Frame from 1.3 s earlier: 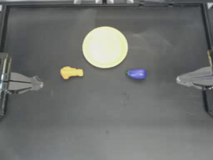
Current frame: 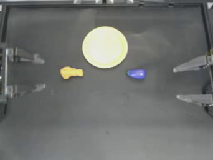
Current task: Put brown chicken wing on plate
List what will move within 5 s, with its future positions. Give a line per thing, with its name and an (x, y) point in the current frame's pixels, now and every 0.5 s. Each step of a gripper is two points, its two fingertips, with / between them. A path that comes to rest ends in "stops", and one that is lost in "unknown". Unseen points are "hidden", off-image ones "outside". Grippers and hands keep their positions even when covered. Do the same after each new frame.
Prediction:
brown chicken wing: (71, 72) (71, 72) (71, 72) (71, 72) (71, 73) (71, 73) (78, 62) (94, 48) (103, 45) (105, 44) (106, 43)
left gripper: (44, 62)/(45, 86) (49, 49)/(54, 69) (60, 55)/(64, 74) (68, 62)/(71, 80) (69, 64)/(71, 80) (70, 67)/(70, 79) (76, 56)/(77, 70) (91, 42)/(93, 55) (100, 40)/(102, 51) (102, 37)/(104, 51) (103, 35)/(105, 50)

